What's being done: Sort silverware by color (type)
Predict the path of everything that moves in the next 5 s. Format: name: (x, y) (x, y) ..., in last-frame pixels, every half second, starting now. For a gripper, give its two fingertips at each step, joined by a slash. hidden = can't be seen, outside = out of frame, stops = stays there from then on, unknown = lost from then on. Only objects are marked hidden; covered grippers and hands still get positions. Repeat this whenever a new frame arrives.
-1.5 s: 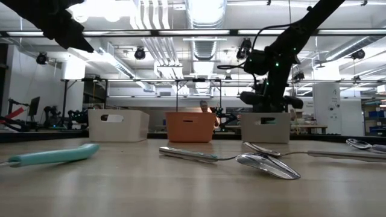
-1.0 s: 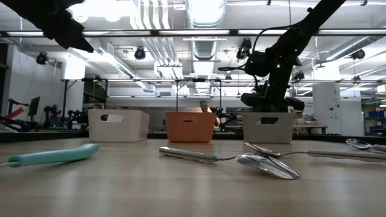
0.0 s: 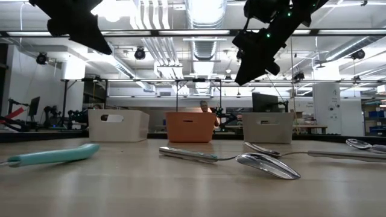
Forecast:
gray-handled metal utensil: (320, 154) (320, 154) (320, 154) (320, 154) (320, 154) (320, 154) (320, 154) (321, 153) (316, 145) (267, 90) (201, 20)
robot's left gripper: (110, 53)/(110, 53) (116, 63)/(116, 63) (119, 62)/(119, 62) (119, 53)/(119, 53) (126, 77)/(126, 77) (129, 70)/(129, 70) (124, 45)/(124, 45) (127, 37)/(127, 37) (129, 33)/(129, 33) (137, 25)/(137, 25) outside
robot's right gripper: (235, 82)/(237, 84) (226, 75)/(230, 79) (205, 56)/(208, 59) (244, 58)/(246, 63) (299, 96)/(296, 103) (332, 110)/(330, 115) (297, 109)/(299, 113) (316, 164)/(314, 162) (313, 159)/(313, 159) (234, 87)/(234, 87) outside

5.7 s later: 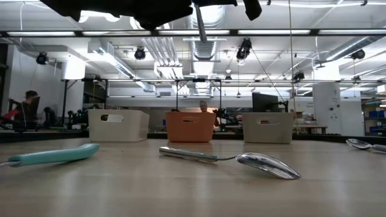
gray-handled metal utensil: (199, 17) (201, 17) (194, 15) (177, 11) (154, 6) (151, 18) (153, 28) (156, 32) (169, 46) (172, 61) (170, 63)
robot's left gripper: (191, 10)/(190, 2) (200, 17)/(201, 9) (199, 18)/(201, 15) (185, 4)/(185, 4) outside (155, 20)/(155, 19) (163, 37)/(163, 36) (164, 37)/(164, 35) (160, 44)/(161, 37) (160, 46)/(165, 42) (166, 61)/(173, 59)
robot's right gripper: (194, 3)/(195, 3) (197, 3)/(197, 3) (190, 0)/(191, 0) outside outside outside/(181, 2) outside outside (170, 9)/(170, 9) (177, 39)/(177, 39) (179, 40)/(179, 40)

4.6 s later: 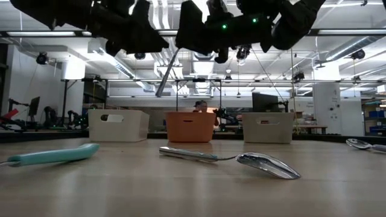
gray-handled metal utensil: (171, 63) (170, 63) (168, 63) (166, 63) (163, 63) (141, 68) (121, 89) (109, 108) hidden hidden hidden
robot's left gripper: (161, 49)/(167, 45) (167, 61)/(173, 60) (168, 63)/(172, 63) (170, 63)/(171, 62) (168, 64)/(169, 64) (142, 70)/(142, 70) (125, 90)/(126, 90) (122, 105)/(122, 105) (117, 118)/(117, 118) (116, 121)/(119, 121) (127, 101)/(129, 101)
robot's right gripper: (178, 42)/(178, 42) (179, 40)/(179, 40) (179, 40)/(179, 40) (179, 40)/(179, 40) (178, 44)/(180, 46) (181, 48)/(188, 52) (195, 50)/(202, 52) (211, 67)/(217, 67) (218, 76)/(224, 75) (219, 77)/(225, 76) (216, 85)/(221, 87)

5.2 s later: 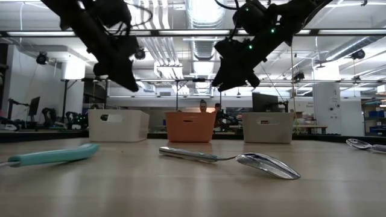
lavender-handled spoon: (375, 148) (375, 148) (375, 148) (375, 148) (375, 148) (375, 148) (375, 148) (375, 148) (375, 148) (358, 136) (326, 114)
robot's left gripper: (134, 91)/(136, 90) (137, 80)/(138, 79) (137, 83)/(138, 82) (137, 83)/(138, 82) (137, 83)/(137, 82) (138, 82)/(138, 81) (138, 81)/(138, 81) (145, 67)/(146, 67) (151, 55)/(151, 54) (151, 53)/(151, 53) (148, 59)/(148, 59)
robot's right gripper: (211, 84)/(217, 88) (215, 60)/(220, 69) (276, 92)/(283, 98) (305, 114)/(315, 117) (244, 89)/(253, 97) (228, 94)/(235, 102) (274, 110)/(276, 114) (343, 120)/(344, 119) (365, 128)/(377, 127) (371, 154)/(383, 153) (355, 145)/(356, 145)

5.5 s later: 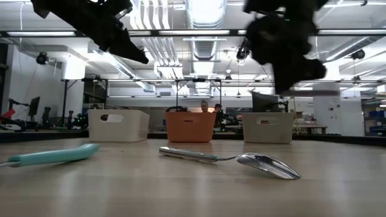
lavender-handled spoon: (297, 93) (213, 89) (188, 101) hidden hidden hidden hidden hidden hidden hidden hidden
robot's right gripper: (274, 94)/(275, 95) (200, 87)/(200, 88) (182, 102)/(183, 103) (187, 115)/(188, 116) (186, 123)/(187, 123) (185, 123)/(189, 124) (177, 109)/(183, 111) (179, 77)/(185, 80) (182, 63)/(187, 66) (189, 53)/(191, 55) (189, 52)/(191, 53)

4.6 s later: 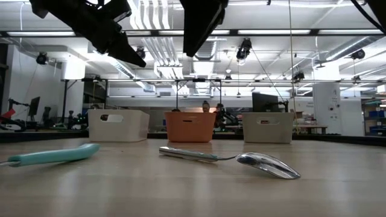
robot's left gripper: (144, 64)/(144, 64) (144, 64)/(144, 64) (144, 64)/(144, 64) (144, 64)/(144, 64) (145, 64)/(145, 64) (147, 61)/(147, 61) (162, 59)/(161, 57) (187, 85)/(185, 85) (199, 125)/(192, 128) (199, 152)/(187, 154) (201, 157)/(200, 157)
robot's right gripper: (189, 52)/(191, 54) (189, 52)/(191, 53) (188, 51)/(190, 51) (187, 50)/(189, 49) (190, 45)/(192, 45) (206, 45)/(208, 46) (223, 33)/(224, 36) (229, 33)/(230, 36) (228, 28)/(229, 32) stops

